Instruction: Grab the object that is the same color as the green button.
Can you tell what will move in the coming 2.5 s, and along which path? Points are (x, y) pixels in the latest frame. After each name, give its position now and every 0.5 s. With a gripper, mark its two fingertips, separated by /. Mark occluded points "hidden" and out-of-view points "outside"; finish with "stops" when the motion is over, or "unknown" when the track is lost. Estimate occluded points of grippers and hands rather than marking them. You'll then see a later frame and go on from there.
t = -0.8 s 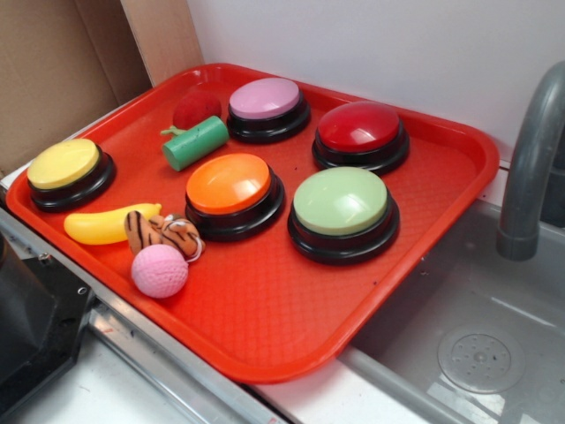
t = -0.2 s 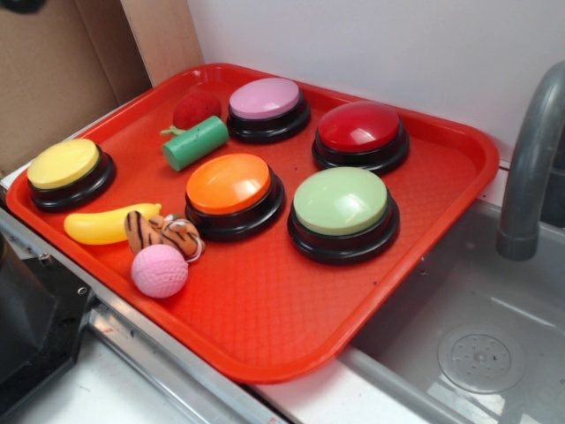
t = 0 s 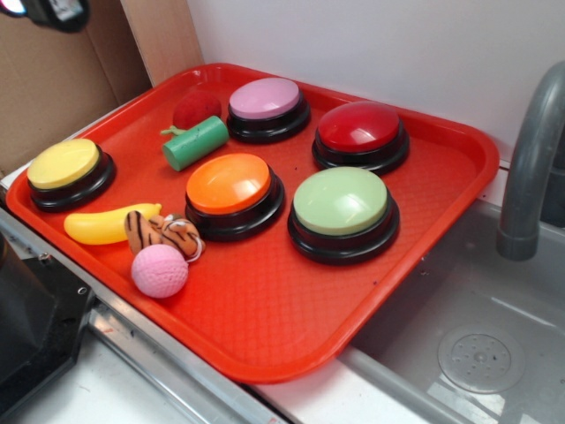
green cylinder: (195, 143) (195, 143) (195, 143) (194, 143) (189, 145) (180, 148)
robot's right gripper: (29, 26)/(71, 36) (88, 71)/(142, 81) (127, 124)/(183, 129) (155, 153)/(209, 160) (171, 167)/(213, 170) (161, 162)/(201, 167)

